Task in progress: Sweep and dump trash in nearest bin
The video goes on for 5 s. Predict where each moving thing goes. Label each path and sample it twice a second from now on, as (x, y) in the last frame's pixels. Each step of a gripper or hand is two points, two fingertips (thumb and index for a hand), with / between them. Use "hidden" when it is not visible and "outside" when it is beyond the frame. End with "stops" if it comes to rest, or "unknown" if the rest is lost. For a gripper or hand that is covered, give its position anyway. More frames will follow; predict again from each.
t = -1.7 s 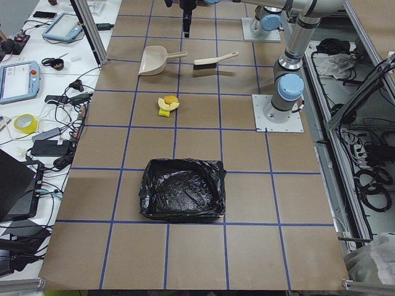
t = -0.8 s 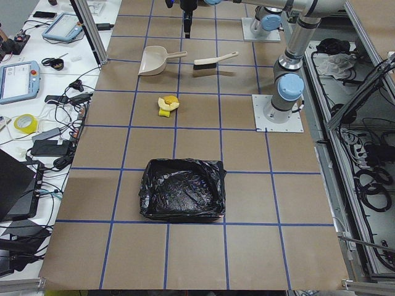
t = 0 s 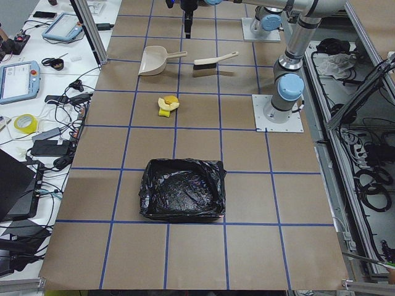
reacher pole with green handle: (372, 261) (371, 257) (370, 256) (369, 260) (369, 261) (369, 261) (368, 265) (364, 269) (361, 264) (360, 270) (360, 266)
robot's left gripper: (188, 39)/(189, 27) (188, 39)/(189, 27) (187, 40)/(188, 28) (171, 46)/(173, 34) (157, 56)/(157, 44) (157, 55)/(158, 43) (165, 57)/(167, 45) (173, 61)/(175, 51) (175, 62)/(176, 54) (174, 60)/(175, 56) (166, 64)/(169, 60)
robot's right gripper: outside outside (198, 9)/(200, 1) (207, 24)/(208, 15) (215, 42)/(216, 34) (224, 56)/(223, 47) (231, 60)/(229, 50) (230, 61)/(228, 53) (229, 62)/(227, 56) stops

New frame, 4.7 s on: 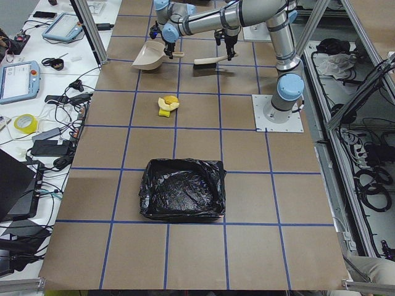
beige dustpan: (153, 55) (150, 64) (147, 72) (150, 86) (158, 106) (163, 121) (164, 126) (165, 130) (166, 134) stops
beige hand brush with black bristles: (211, 62) (210, 60) (209, 58) (206, 53) (197, 44) (185, 38) (180, 48) (174, 58) (170, 68) (172, 79) (174, 89)
reacher pole with green handle: (359, 272) (361, 262) (362, 252) (368, 242) (371, 240) (364, 248) hidden hidden hidden hidden (352, 239)
robot's left gripper: (172, 59)/(173, 56) (162, 69)/(165, 66) (158, 82)/(163, 79) (159, 101)/(165, 99) (158, 124)/(165, 123) (156, 141)/(163, 140) (159, 148)/(166, 147) stops
robot's right gripper: (228, 61)/(227, 58) (228, 61)/(227, 58) (226, 59)/(225, 56) (224, 54)/(223, 51) (214, 45)/(214, 42) (202, 37)/(202, 34) (197, 41)/(197, 38) (193, 53)/(193, 50) (188, 70)/(189, 67) (188, 86)/(188, 83) (192, 95)/(193, 93)

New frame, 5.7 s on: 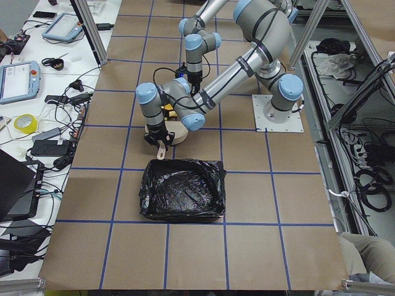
beige dustpan: (166, 134) (166, 134) (166, 134) (166, 134) (166, 134) (165, 132) (165, 128) (165, 121) (174, 139) (183, 156) (190, 176)
beige hand brush with black bristles: (176, 101) (179, 107) (183, 111) (187, 114) (191, 115) (183, 101) (173, 83) (161, 60) (175, 56) (188, 52) (199, 50)
yellow sponge: hidden hidden hidden hidden hidden hidden hidden (147, 116) (156, 134) (164, 151) (170, 170)
pale curved croissant: (167, 112) hidden hidden hidden hidden hidden hidden hidden hidden hidden (185, 174)
orange-yellow bread roll: (170, 109) (171, 118) (171, 124) (172, 128) (173, 131) (172, 130) (173, 126) (175, 119) (185, 138) (195, 156) (203, 175)
reacher pole with green handle: (361, 215) (363, 213) (363, 213) (360, 216) (357, 219) (352, 219) (349, 219) hidden hidden hidden hidden
robot's left gripper: (161, 150)/(167, 150) (160, 150)/(167, 150) (160, 150)/(167, 150) (160, 150)/(167, 150) (160, 150)/(167, 150) (160, 149)/(166, 149) (162, 147)/(168, 147) (166, 142)/(173, 141) (177, 154)/(184, 153) (186, 176)/(194, 174) (193, 204)/(201, 202)
robot's right gripper: (194, 104)/(195, 102) (196, 110)/(197, 108) (200, 118)/(200, 116) (207, 125)/(207, 123) (207, 119)/(208, 118) (203, 108)/(204, 106) (187, 85)/(188, 83) (181, 62)/(181, 60) (192, 44)/(193, 41) (210, 44)/(210, 41) (217, 51)/(217, 48)

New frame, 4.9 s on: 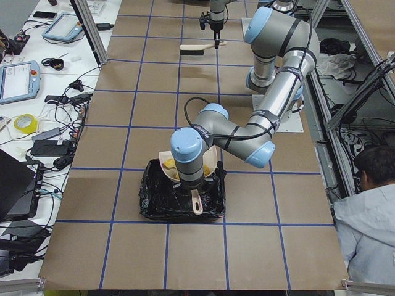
beige dustpan: (189, 169) (193, 193) (193, 208) (189, 204) (183, 203) (173, 197) (155, 175) (138, 152) (121, 121) (118, 99) (123, 80)
beige hand brush with black bristles: (198, 49) (201, 53) (204, 56) (207, 58) stops
yellow sponge: (170, 164) (172, 187) (173, 202) hidden hidden hidden hidden (172, 194) stops
orange-yellow bread roll: (202, 170) (205, 188) (205, 195) (197, 182) (196, 178) stops
reacher pole with green handle: hidden hidden hidden (333, 190) (353, 182) (369, 174) (355, 181) (342, 188) (346, 201) (352, 206) (359, 207)
hand on the left: outside outside outside outside outside (364, 200)/(358, 198) (356, 199)/(351, 197) (348, 199)/(344, 196) (347, 199)/(342, 196) (346, 200)/(341, 197) (345, 200)/(340, 199)
hand on the right: outside outside outside outside outside (378, 197)/(376, 192) (365, 199)/(363, 195) (352, 202)/(350, 197) outside outside outside
robot's left gripper: (191, 196)/(200, 194) (194, 225)/(203, 224) (187, 233)/(197, 232) (175, 218)/(184, 218) (165, 209)/(175, 210) (156, 206)/(166, 207) (151, 195)/(161, 196) (137, 166)/(147, 166) (133, 132)/(141, 131) (138, 105)/(143, 102) (145, 85)/(148, 81)
robot's right gripper: (215, 49)/(215, 46) (219, 54)/(219, 51) (220, 57)/(220, 54) (222, 58)/(222, 56) (226, 62)/(226, 60) (225, 61)/(225, 58) stops

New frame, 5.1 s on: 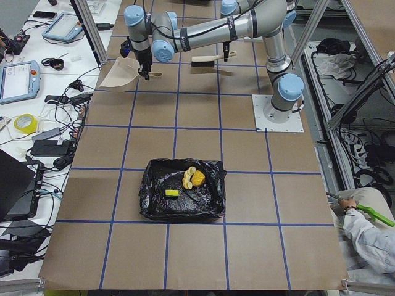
beige dustpan: (124, 75) (133, 67) (142, 60) (150, 57) (153, 57) (156, 57) stops
reacher pole with green handle: (361, 208) (356, 197) (350, 190) (342, 189) (341, 187) (339, 185) (338, 183) (339, 188) (340, 192) stops
hand on the left: (344, 200)/(339, 200) (358, 195)/(351, 195) (362, 192)/(354, 191) (349, 192)/(342, 189) (348, 190)/(342, 188) (347, 189)/(341, 187) (346, 188)/(340, 186) (347, 189)/(339, 188) (347, 191)/(337, 189) stops
robot's left gripper: (148, 80)/(150, 76) (155, 69)/(156, 65) (162, 61)/(163, 57) (169, 57)/(170, 53) (177, 57)/(178, 53) (180, 57)/(181, 54) (177, 58)/(178, 54) (177, 59)/(178, 55) (177, 59)/(178, 52) (176, 50)/(178, 40) (185, 39)/(187, 28)
robot's right gripper: (224, 61)/(224, 56) (222, 56)/(222, 47) (219, 39)/(219, 30) (214, 16)/(214, 8) outside outside outside outside outside outside outside

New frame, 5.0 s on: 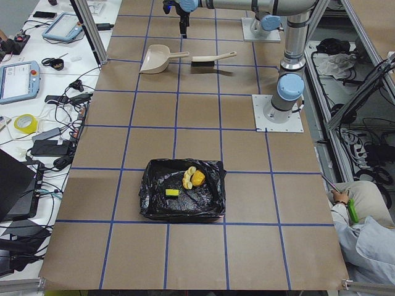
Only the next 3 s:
reacher pole with green handle: (341, 194) (341, 191) (340, 183) (334, 168) (333, 158) (339, 159) (345, 160)
hand on the left: (346, 192)/(336, 190) (346, 191)/(336, 188) (344, 185)/(336, 182) (339, 171)/(332, 169) (336, 163)/(330, 162) outside outside
hand on the right: outside outside (372, 181)/(373, 174) outside outside outside (367, 189)/(360, 187)
robot's left gripper: (185, 39)/(187, 28) (188, 40)/(190, 29) (191, 44)/(193, 33) (190, 46)/(193, 34) (181, 44)/(185, 32) stops

